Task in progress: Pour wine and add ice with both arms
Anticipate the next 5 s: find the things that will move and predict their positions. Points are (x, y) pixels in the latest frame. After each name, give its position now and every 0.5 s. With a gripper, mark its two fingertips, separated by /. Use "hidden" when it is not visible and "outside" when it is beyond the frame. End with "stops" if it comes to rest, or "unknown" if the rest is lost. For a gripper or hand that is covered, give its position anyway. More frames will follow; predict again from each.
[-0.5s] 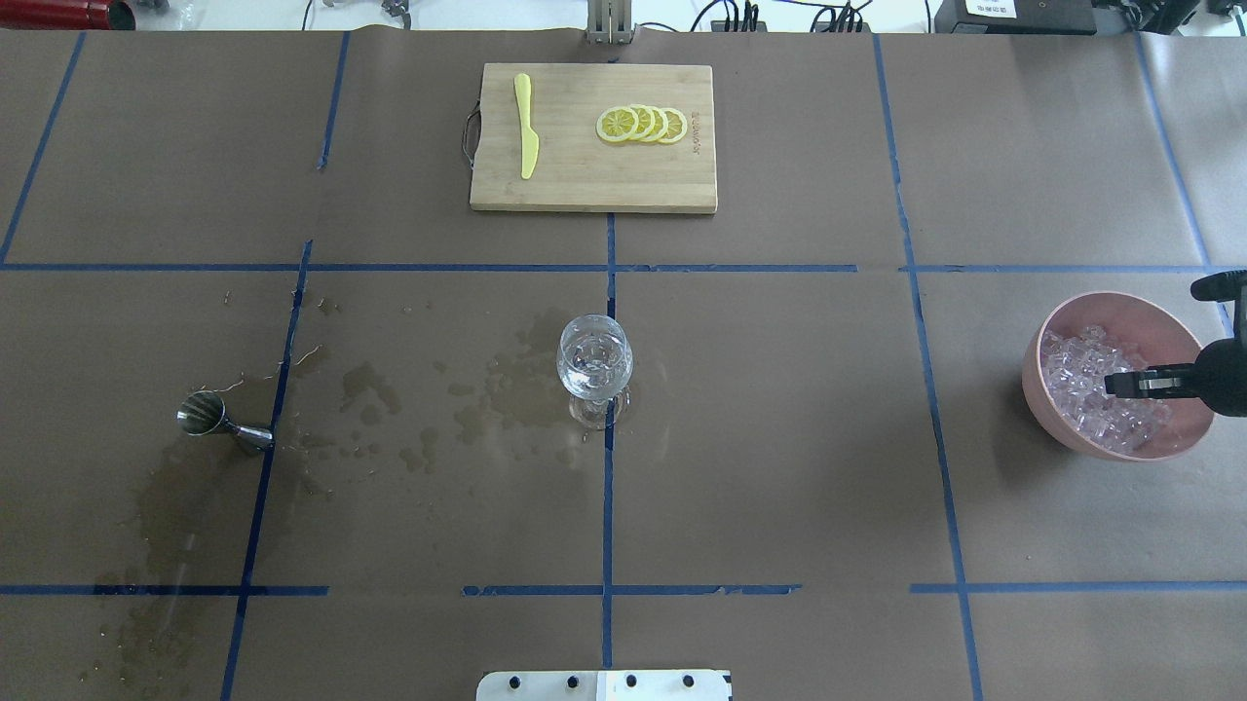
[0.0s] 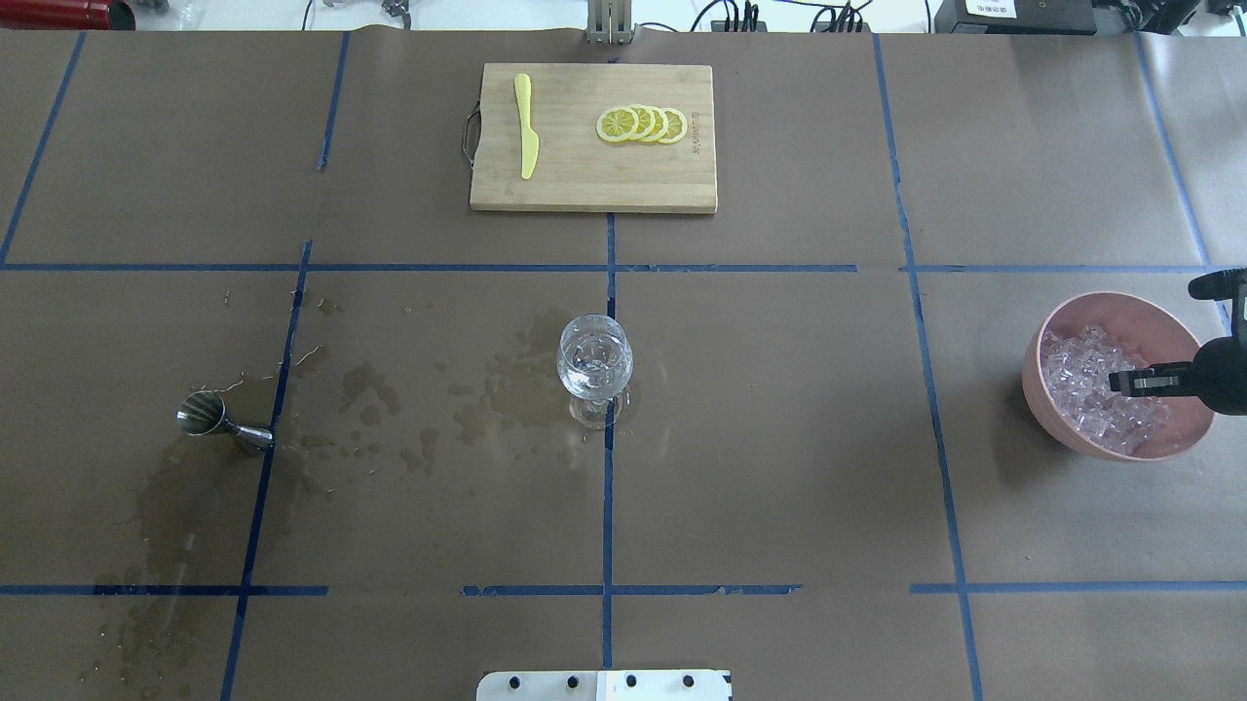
clear ice cube: (1111, 386) (1052, 342) (993, 298) (934, 254) (755, 278) (574, 302) (532, 316) (527, 327) (526, 338) (594, 354) (594, 354)
robot's right gripper: (1113, 380)/(1128, 379) (1095, 347)/(1111, 345) (1029, 278)/(1045, 277) (854, 247)/(873, 246) (667, 285)/(688, 285) (586, 306)/(607, 306) (581, 324)/(603, 323) (555, 330)/(641, 325) (572, 311)/(666, 306) (720, 229)/(807, 214) (951, 185)/(1029, 155)

